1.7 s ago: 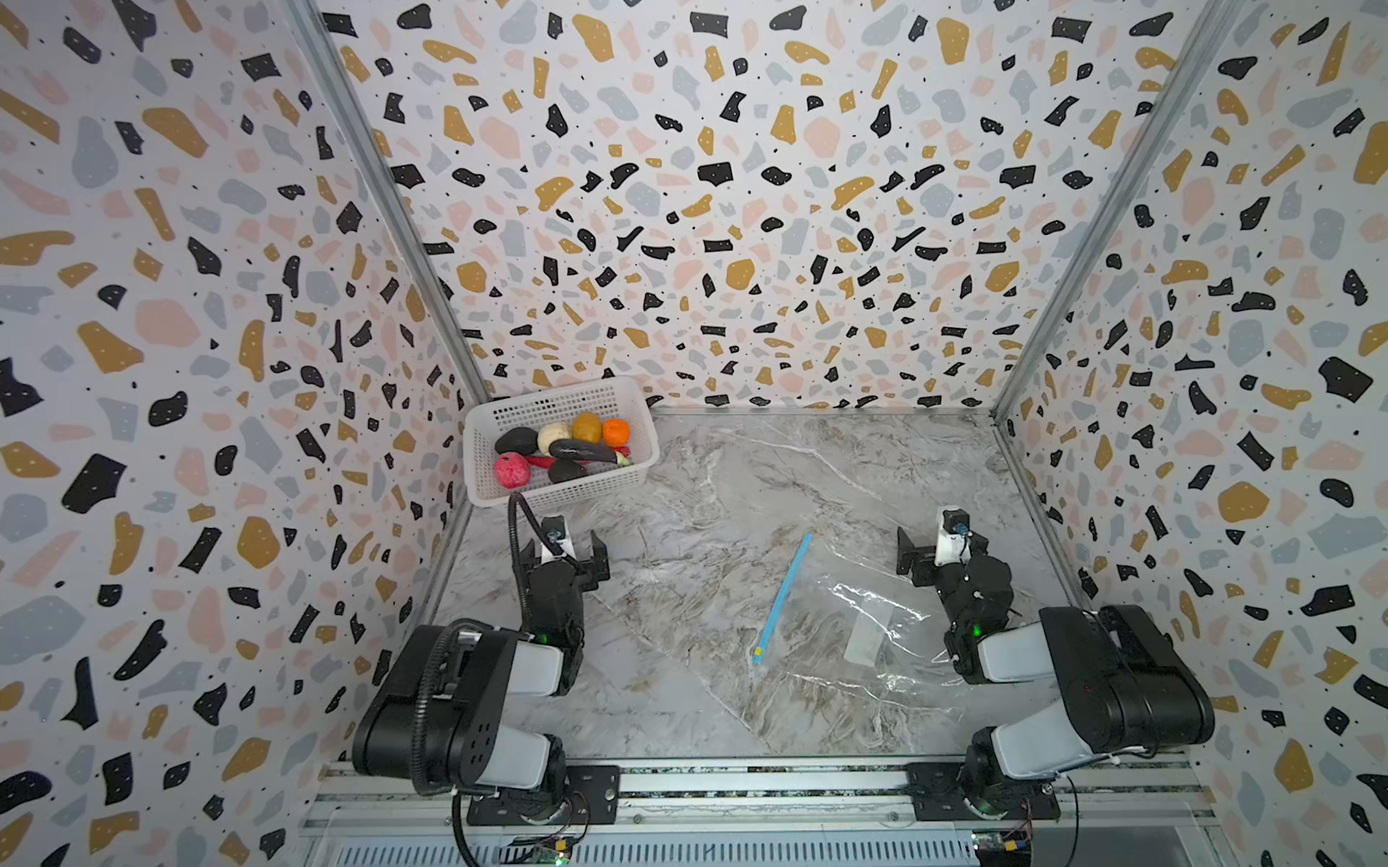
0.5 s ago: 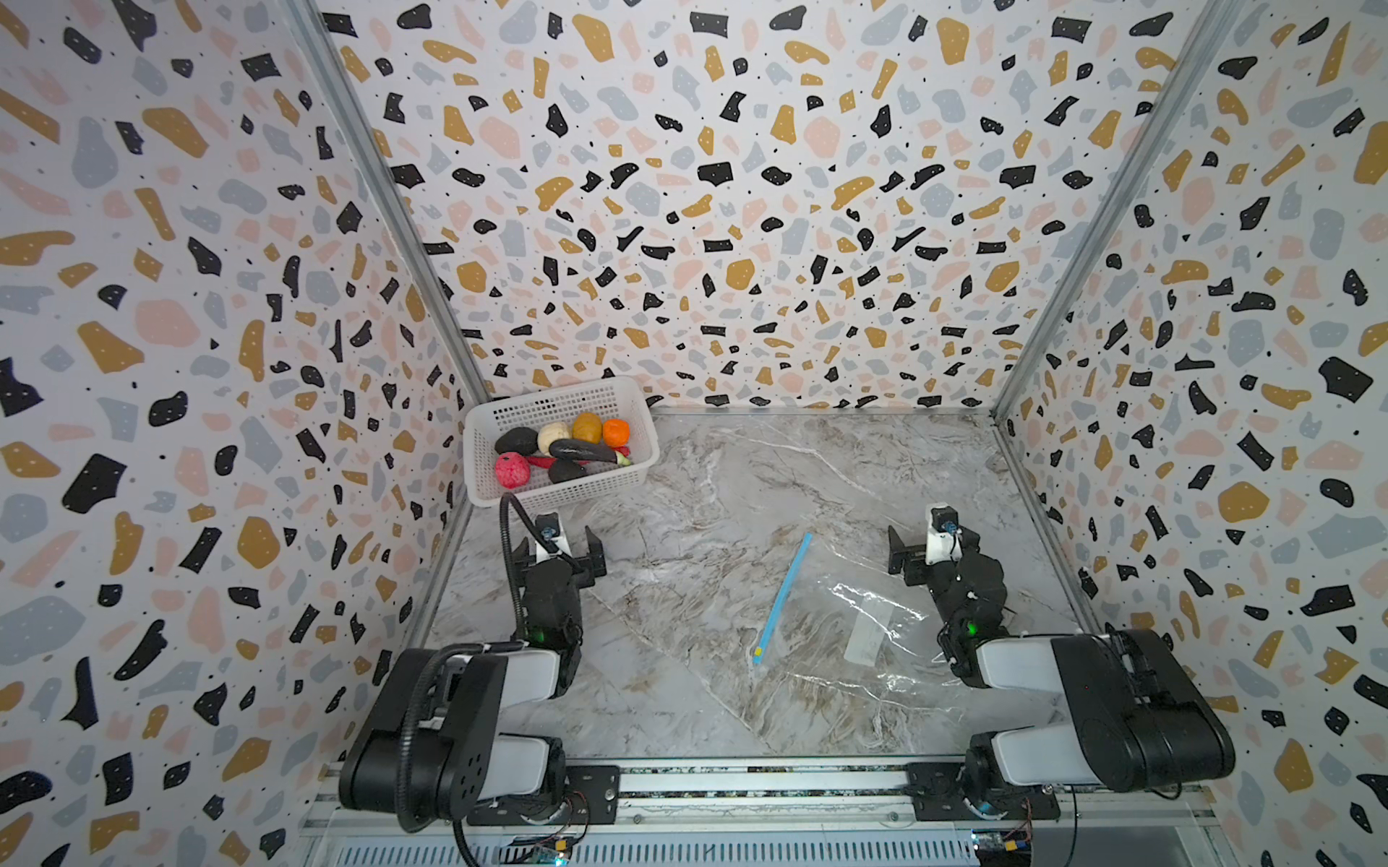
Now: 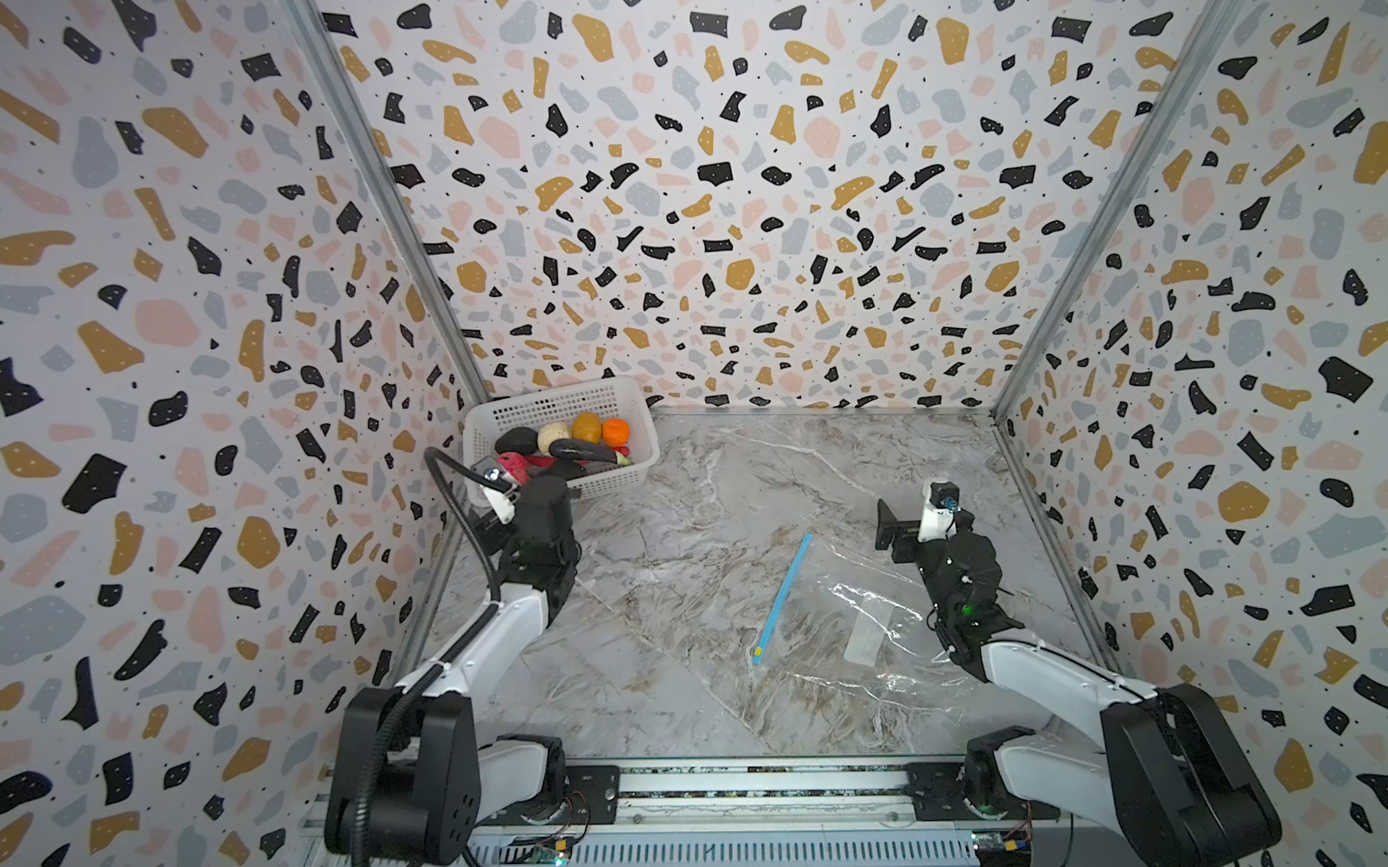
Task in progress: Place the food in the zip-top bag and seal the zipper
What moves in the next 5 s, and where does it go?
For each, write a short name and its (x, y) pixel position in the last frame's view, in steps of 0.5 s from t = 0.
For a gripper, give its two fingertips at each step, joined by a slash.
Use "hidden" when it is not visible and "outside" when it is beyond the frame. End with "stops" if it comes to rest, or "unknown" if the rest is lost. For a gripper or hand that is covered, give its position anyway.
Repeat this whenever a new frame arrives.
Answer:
white plastic basket: (562, 440) (562, 440) (562, 440) (562, 440) (599, 441) (632, 443) (619, 440) (618, 440) (625, 439) (654, 438) (694, 439)
cream round toy food: (553, 438) (553, 438) (553, 438) (553, 438) (599, 438) (644, 440) hidden (622, 436) (628, 435) (655, 434) (691, 437)
pink round toy fruit: (512, 470) (512, 470) (512, 470) (512, 470) (553, 465) (589, 460) (572, 455) (570, 455) (577, 455) (606, 457) (643, 461)
left gripper: (503, 462)/(560, 460) (556, 449)/(600, 452) (609, 437)/(640, 444) (662, 425)/(681, 436) (697, 445)/(715, 458) (722, 454)/(734, 471) (648, 414)/(657, 436) (567, 391)/(579, 415) (560, 410)/(567, 435) (601, 417)/(607, 440) (647, 425)/(649, 447)
right gripper: (881, 505)/(959, 509) (844, 502)/(900, 512) (808, 499)/(842, 515) (772, 496)/(783, 518) (778, 502)/(788, 524) (776, 496)/(785, 520) (741, 476)/(753, 502) (705, 469)/(720, 493) (694, 460)/(709, 483) (715, 454)/(727, 476) (749, 454)/(760, 475)

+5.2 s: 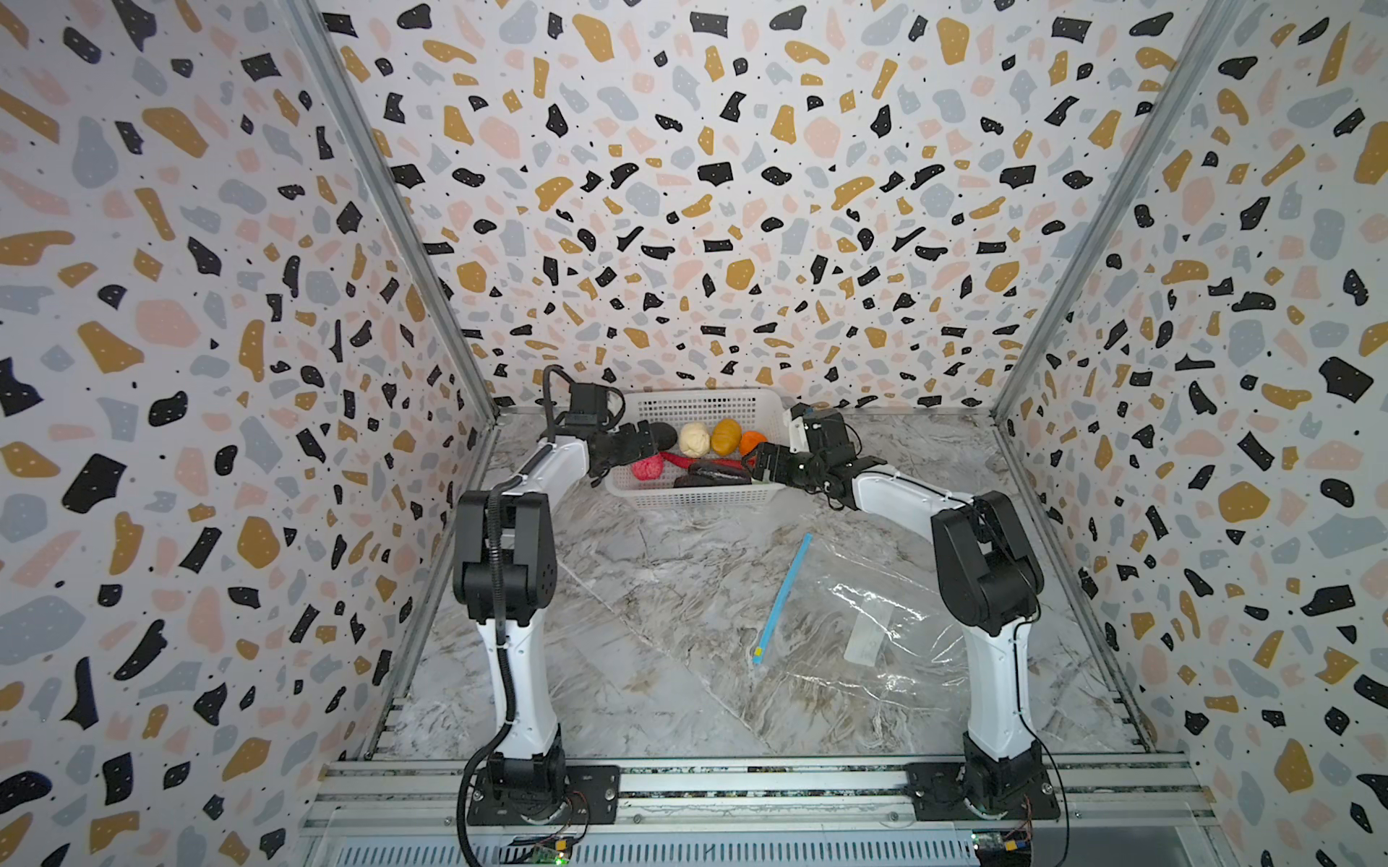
clear zip-top bag with blue zipper: (872, 626) (872, 626) (871, 626) (855, 621) (842, 613) (835, 604) (841, 602) (848, 603) (848, 603) (848, 603) (859, 601)
left gripper: (648, 431)/(651, 453) (619, 432)/(627, 456) (728, 530)/(728, 562) (751, 545)/(748, 577) (766, 562)/(761, 594) (772, 581)/(764, 612) (772, 602)/(762, 632) (731, 598)/(725, 630) (671, 586)/(672, 617) stops
right gripper: (750, 455)/(761, 477) (802, 448)/(801, 475) (912, 540)/(901, 570) (922, 571)/(909, 598) (919, 578)/(905, 604) (898, 557)/(888, 583) (895, 530)/(886, 559) (841, 519)/(841, 551) (706, 537)/(714, 564) (674, 564)/(683, 590) (672, 574)/(681, 600)

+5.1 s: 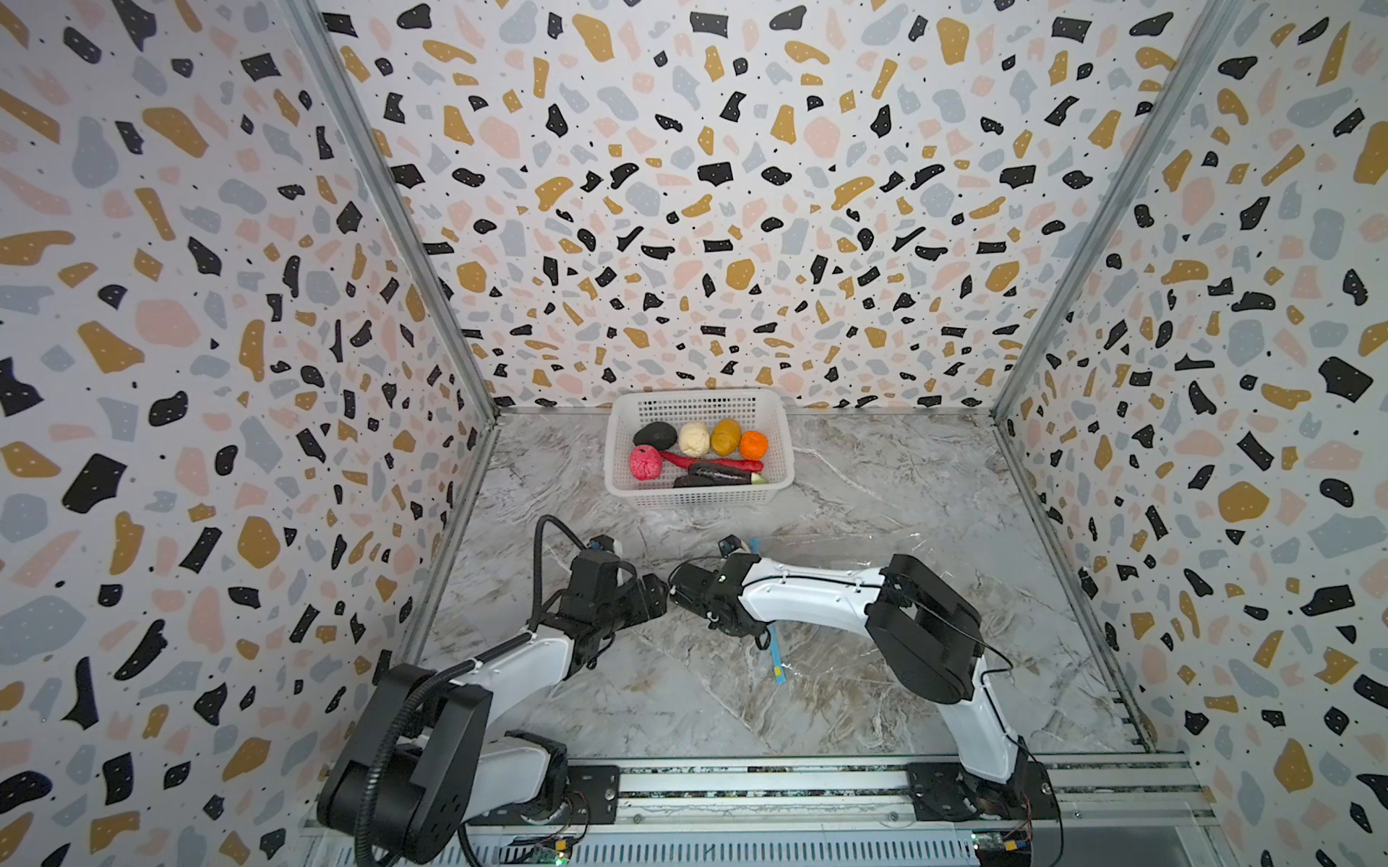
clear zip-top bag with blue zipper: (861, 600) (881, 595) (900, 588) (910, 582) (905, 573) (894, 571) (887, 570) (884, 571) (879, 573) (887, 568) (899, 562)
left gripper: (662, 581)/(666, 611) (662, 581)/(666, 611) (662, 581)/(666, 611) (663, 581)/(668, 611) (735, 588)/(728, 619) (784, 577)/(775, 605) (813, 565)/(805, 580) (809, 562)/(805, 571) (798, 566)/(796, 574) (805, 565)/(803, 574) (823, 565)/(821, 573)
right gripper: (672, 574)/(681, 600) (678, 600)/(686, 626) (694, 614)/(702, 640) (717, 591)/(724, 617) (805, 572)/(805, 600) (816, 566)/(818, 588) (816, 564)/(818, 579) (809, 562)/(811, 577) (769, 546)/(773, 559) (767, 539)/(771, 552) (796, 526)/(800, 539)

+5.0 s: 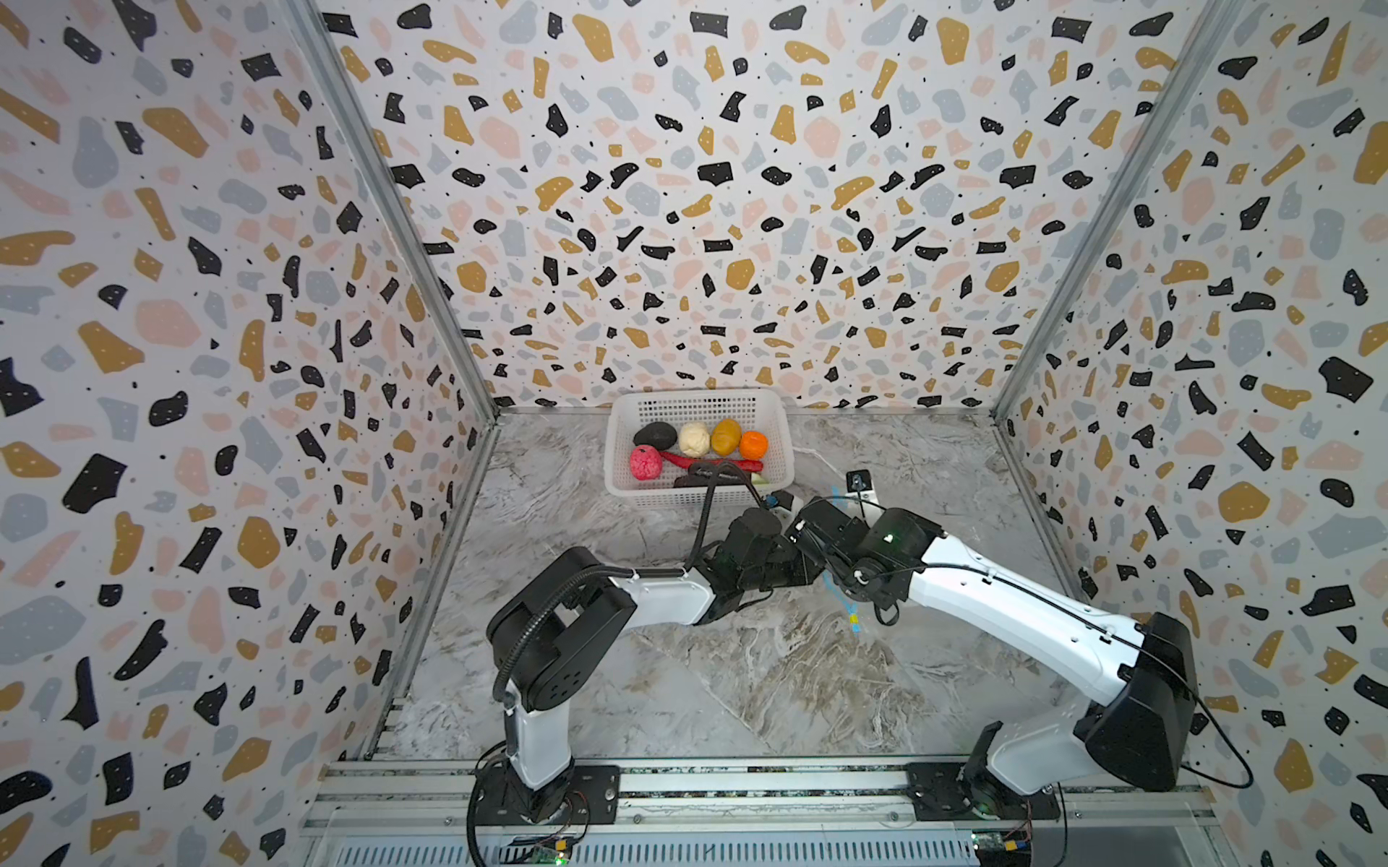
clear zip-top bag with blue zipper: (900, 561) (889, 566) (885, 570) (879, 566) (874, 566) stops
left gripper: (824, 564)/(822, 572) (809, 581)/(807, 590) (809, 559)/(807, 572) (750, 437)/(748, 466) (738, 464)/(732, 490) (723, 480)/(719, 508) (696, 485)/(692, 513) (701, 476)/(689, 498) (709, 466)/(688, 481) (715, 460)/(689, 471) (721, 465)/(693, 475)
right gripper: (796, 527)/(800, 540) (794, 522)/(798, 535) (785, 518)/(789, 531) (779, 510)/(783, 521) (775, 507)/(779, 518) stops

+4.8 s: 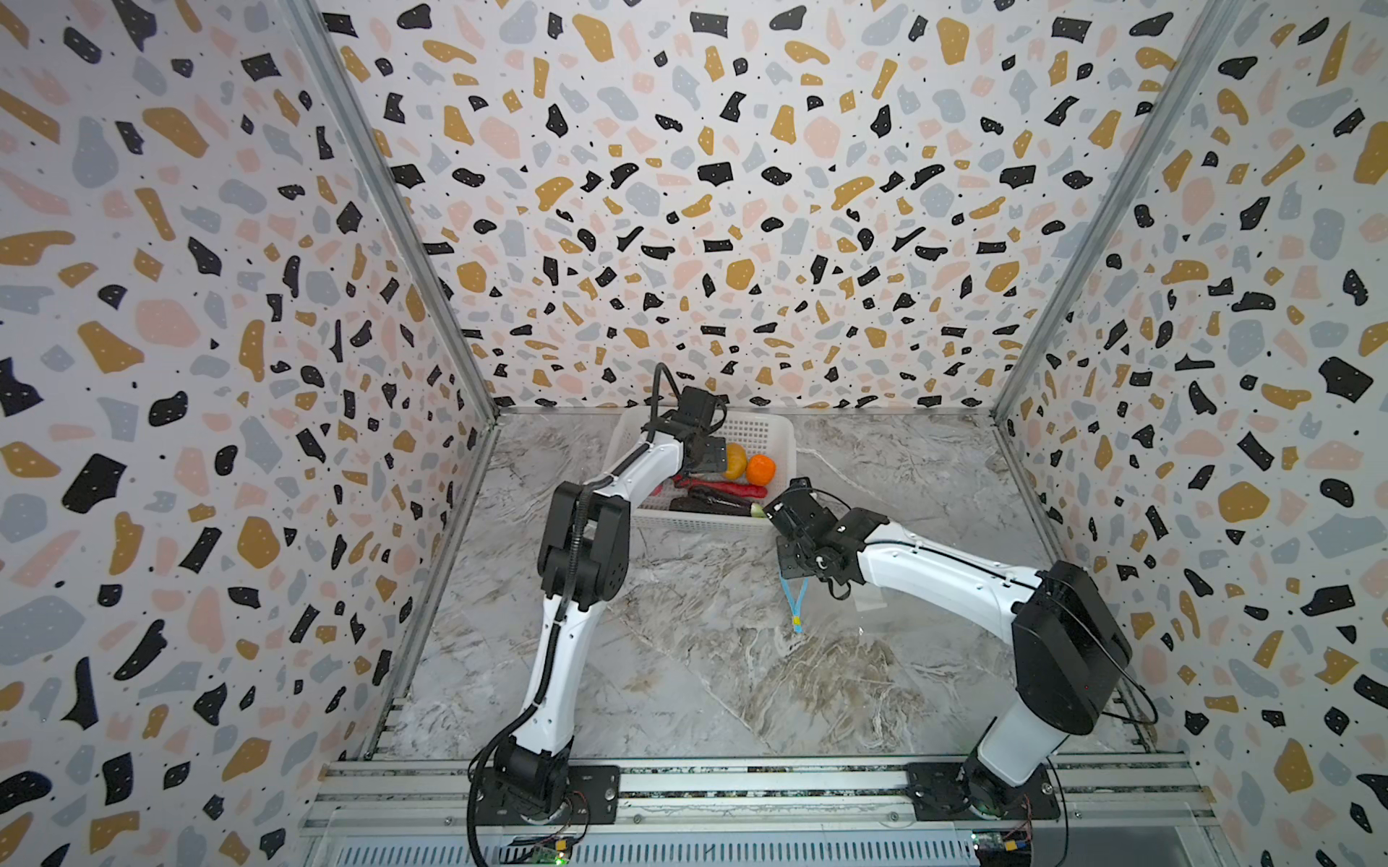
cream round toy food: hidden hidden hidden hidden hidden (754, 515) (775, 547) (786, 549) (800, 556) (817, 576) (838, 572)
left gripper: (722, 464)/(694, 475) (720, 466)/(692, 477) (720, 464)/(692, 475) (717, 460)/(695, 477) (721, 464)/(711, 488) (759, 515)/(756, 541) (779, 545)/(775, 570) (792, 547)/(789, 573) (803, 545)/(800, 574) (798, 535)/(790, 565) (746, 465)/(737, 494)
right gripper: (768, 509)/(772, 520) (768, 509)/(772, 520) (768, 513)/(772, 524) (773, 525)/(776, 536) (781, 538)/(784, 551) (799, 539)/(801, 551) (807, 531)/(810, 541) stops

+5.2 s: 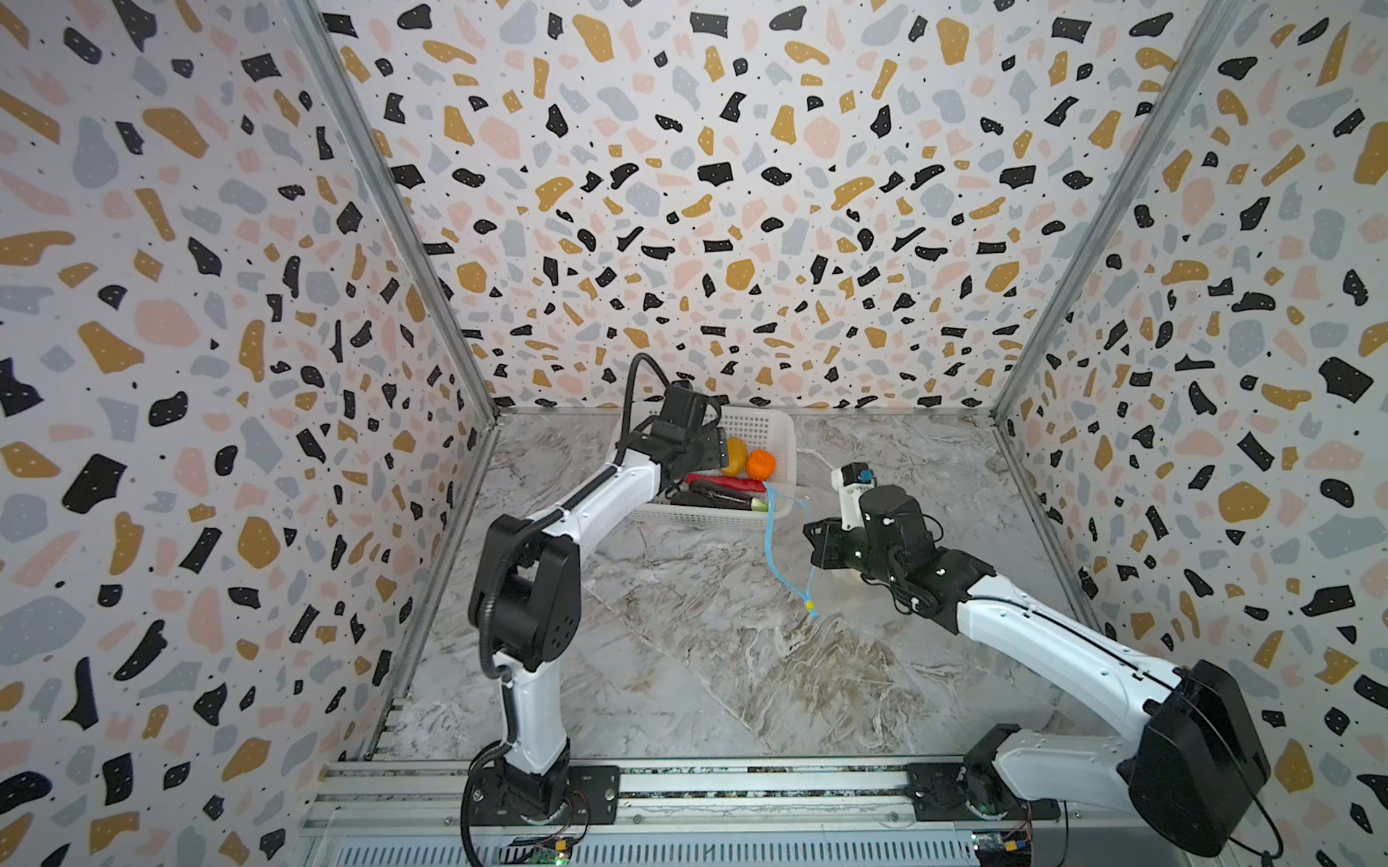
pink round toy fruit: hidden hidden hidden (647, 474) (648, 477) hidden (746, 520) (768, 542) (775, 549) (781, 550) (810, 557)
left gripper: (724, 438)/(716, 466) (707, 449)/(690, 471) (690, 460)/(665, 477) (676, 469)/(644, 482) (680, 470)/(654, 486) (711, 480)/(699, 506) (755, 510)/(748, 539) (777, 532)/(769, 560) (784, 538)/(775, 566) stops

